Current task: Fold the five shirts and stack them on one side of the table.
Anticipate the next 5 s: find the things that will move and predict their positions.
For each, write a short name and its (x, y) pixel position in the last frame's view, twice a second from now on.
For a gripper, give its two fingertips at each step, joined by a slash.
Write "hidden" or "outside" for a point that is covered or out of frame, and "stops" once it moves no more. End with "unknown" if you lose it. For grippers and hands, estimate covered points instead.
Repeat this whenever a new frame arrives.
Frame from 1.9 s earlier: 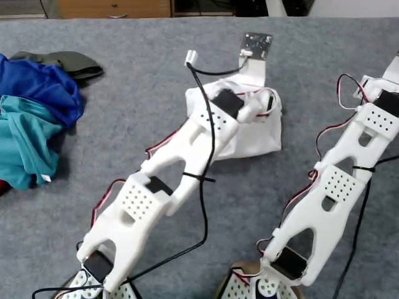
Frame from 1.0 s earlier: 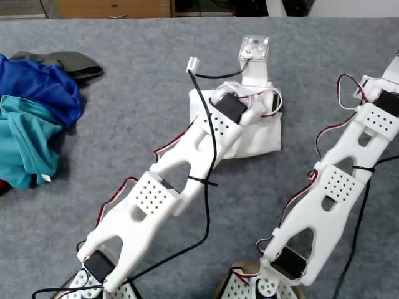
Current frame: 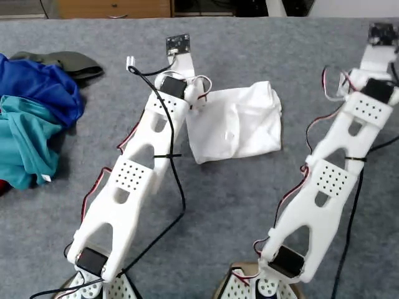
left gripper: (197, 114)/(202, 113) (145, 100)/(150, 98) (141, 113)/(145, 111) (140, 112)/(144, 111) (140, 112)/(144, 110) (140, 112)/(144, 110) (140, 112)/(144, 110) (141, 112)/(145, 110) stops
right gripper: (352, 105)/(357, 107) (278, 94)/(282, 93) (243, 102)/(247, 100) (231, 111)/(235, 109) (231, 115)/(235, 112) (239, 115)/(242, 113) (254, 120)/(257, 118) (288, 132)/(291, 129) (288, 131)/(291, 128) (280, 141)/(283, 138) (272, 135)/(276, 132)

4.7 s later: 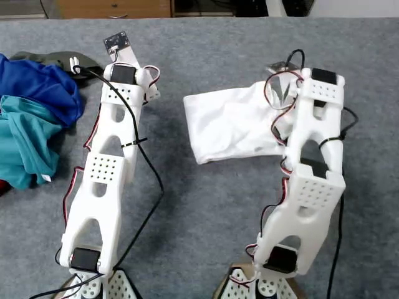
right gripper: (285, 149)/(288, 146) (264, 125)/(267, 122) (248, 112)/(252, 110) (245, 117)/(249, 115) (260, 126)/(263, 123) (277, 125)/(280, 122) (265, 120)/(269, 117) (253, 118)/(256, 115) (253, 116)/(256, 114) (257, 120)/(261, 117) (261, 124)/(265, 121)

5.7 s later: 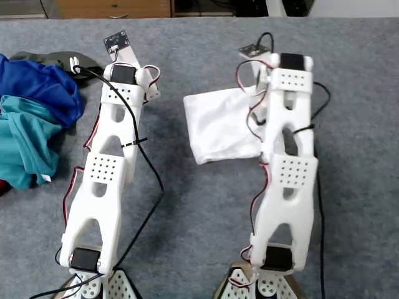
left gripper: (143, 110)/(147, 108) (143, 110)/(147, 108) (143, 110)/(147, 108) (144, 109)/(149, 107) (146, 108)/(150, 106) (147, 109)/(151, 107) (147, 110)/(151, 108) (154, 109)/(159, 107) (184, 107)/(189, 106) (188, 115)/(193, 115) (186, 108)/(191, 108)
right gripper: (267, 130)/(271, 126) (299, 142)/(302, 138) (291, 126)/(295, 123) (282, 125)/(286, 123) (276, 130)/(280, 129) (272, 140)/(277, 138) (269, 150)/(274, 149) (273, 143)/(277, 141) (282, 115)/(287, 114) (275, 115)/(280, 113) (277, 109)/(281, 107)

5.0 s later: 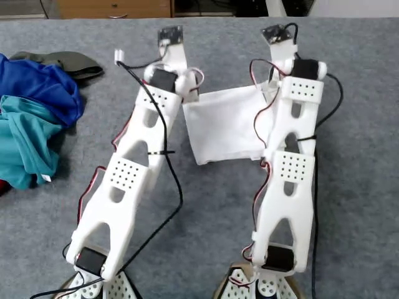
left gripper: (186, 108)/(191, 108) (181, 104)/(186, 105) (184, 111)/(189, 112) (170, 126)/(175, 127) (159, 145)/(164, 146) (155, 152)/(160, 153) (159, 144)/(164, 145) (163, 137)/(168, 137) (168, 127)/(173, 127) (174, 116)/(179, 116) (180, 105)/(185, 105)
right gripper: (277, 109)/(281, 107) (284, 106)/(289, 105) (289, 132)/(294, 131) (286, 151)/(291, 149) (296, 155)/(301, 154) (306, 159)/(311, 158) (296, 154)/(301, 152) (286, 149)/(291, 147) (282, 149)/(287, 147) (279, 150)/(284, 148) (277, 152)/(281, 149)

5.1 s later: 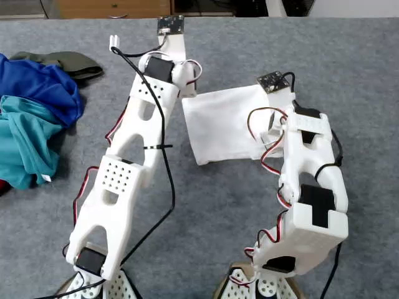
left gripper: (181, 103)/(186, 103) (191, 115)/(196, 115) (187, 115)/(192, 115) (198, 121)/(203, 121) (196, 134)/(201, 134) (194, 153)/(199, 153) (195, 166)/(200, 166) (198, 165)/(202, 164) (179, 134)/(184, 132) (164, 115)/(169, 113) (161, 112)/(166, 111)
right gripper: (276, 152)/(281, 149) (276, 152)/(281, 149) (277, 151)/(282, 149) (278, 128)/(283, 126) (270, 109)/(275, 108) (265, 110)/(270, 108) (265, 112)/(270, 110) (266, 112)/(271, 110) (273, 103)/(278, 101) (289, 93)/(294, 92) (292, 108)/(297, 107)

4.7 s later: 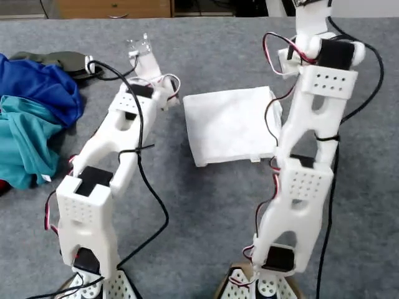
left gripper: (163, 115)/(168, 113) (159, 111)/(164, 109) (164, 108)/(169, 106) (173, 107)/(178, 107) (184, 109)/(189, 108) (194, 110)/(199, 110) (191, 113)/(196, 113) (184, 117)/(189, 117) (162, 126)/(167, 126) (140, 136)/(145, 136) (108, 161)/(113, 161)
right gripper: (296, 90)/(301, 89) (289, 120)/(294, 119) (279, 141)/(284, 140) (277, 151)/(282, 150) (280, 152)/(285, 152) (281, 152)/(286, 151) (285, 152)/(290, 152) (298, 155)/(303, 155) (309, 168)/(314, 169) (320, 181)/(325, 183) (294, 158)/(298, 156)

